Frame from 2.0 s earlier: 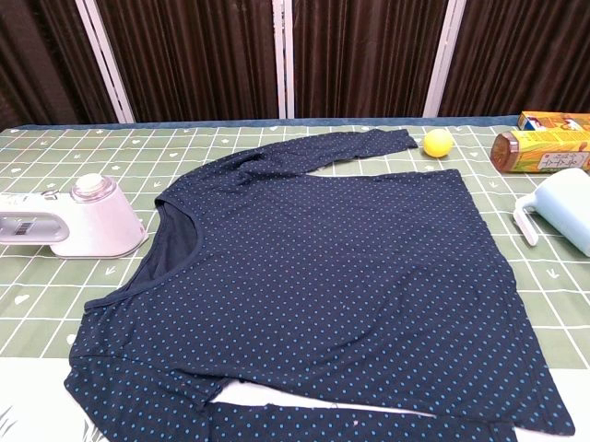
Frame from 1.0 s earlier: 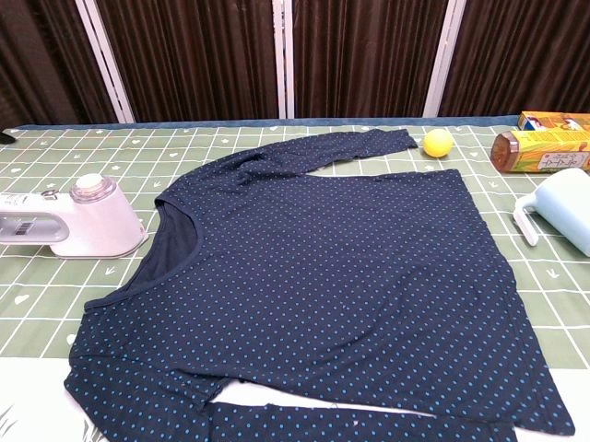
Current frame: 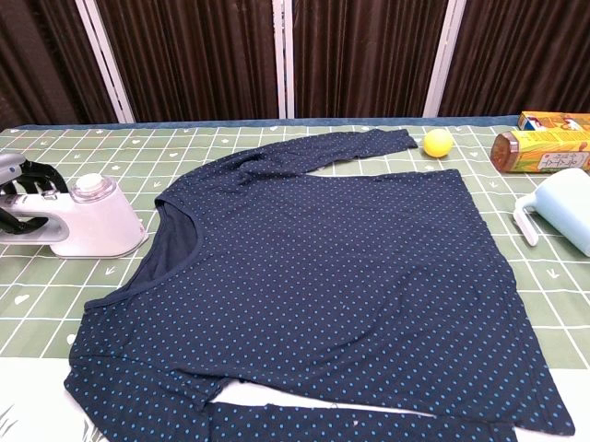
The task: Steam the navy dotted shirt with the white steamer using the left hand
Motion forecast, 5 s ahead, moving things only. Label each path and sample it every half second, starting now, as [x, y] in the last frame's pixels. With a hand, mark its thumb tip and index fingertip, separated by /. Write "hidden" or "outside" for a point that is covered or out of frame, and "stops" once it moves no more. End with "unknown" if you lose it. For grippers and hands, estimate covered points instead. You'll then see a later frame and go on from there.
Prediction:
white handheld steamer: [72, 220] [70, 206] [122, 145] [211, 170] [269, 181] [279, 202] [265, 208] [233, 207] [239, 214] [268, 227] [277, 233]
left robot hand: [47, 219]/[67, 192] [51, 205]/[65, 179] [114, 145]/[122, 112] [202, 165]/[213, 134] [256, 178]/[269, 147] [266, 198]/[280, 167] [253, 205]/[267, 173] [224, 207]/[236, 176] [231, 214]/[242, 183] [259, 227]/[271, 195] [268, 231]/[280, 200]

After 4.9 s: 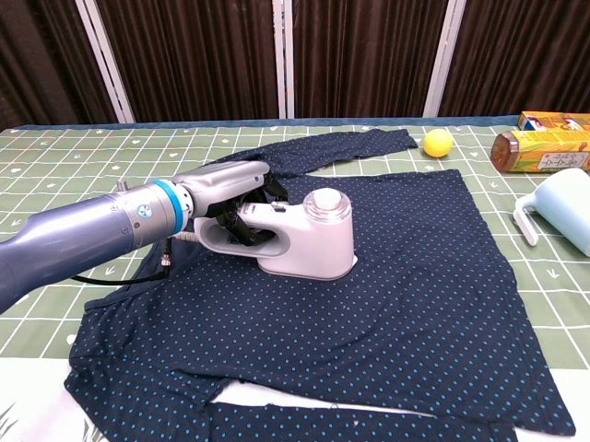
white handheld steamer: [283, 236] [251, 222] [229, 216] [251, 235] [264, 253] [271, 271] [271, 286] [257, 276] [225, 250] [209, 249] [216, 268]
left robot hand: [274, 234]/[287, 203] [242, 221]/[254, 190] [221, 215]/[231, 184] [243, 233]/[256, 201] [254, 249]/[269, 219] [258, 266]/[277, 236] [256, 279]/[277, 249] [243, 269]/[263, 240] [215, 246]/[232, 216] [200, 245]/[216, 215] [203, 264]/[223, 234]

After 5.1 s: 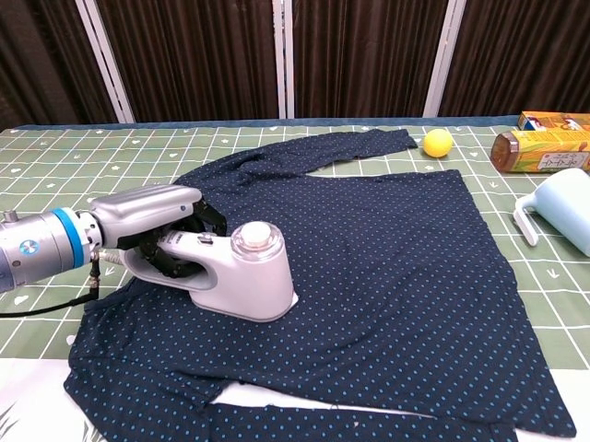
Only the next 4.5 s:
white handheld steamer: [218, 271] [228, 301] [227, 303] [204, 282] [166, 236] [97, 179] [71, 202] [76, 213] stops
left robot hand: [204, 267]/[224, 237] [211, 293]/[235, 264] [209, 295]/[233, 265] [189, 276]/[212, 245] [156, 232]/[174, 200] [91, 179]/[101, 148] [62, 201]/[75, 167] [51, 215]/[78, 136] [22, 203]/[46, 112] outside

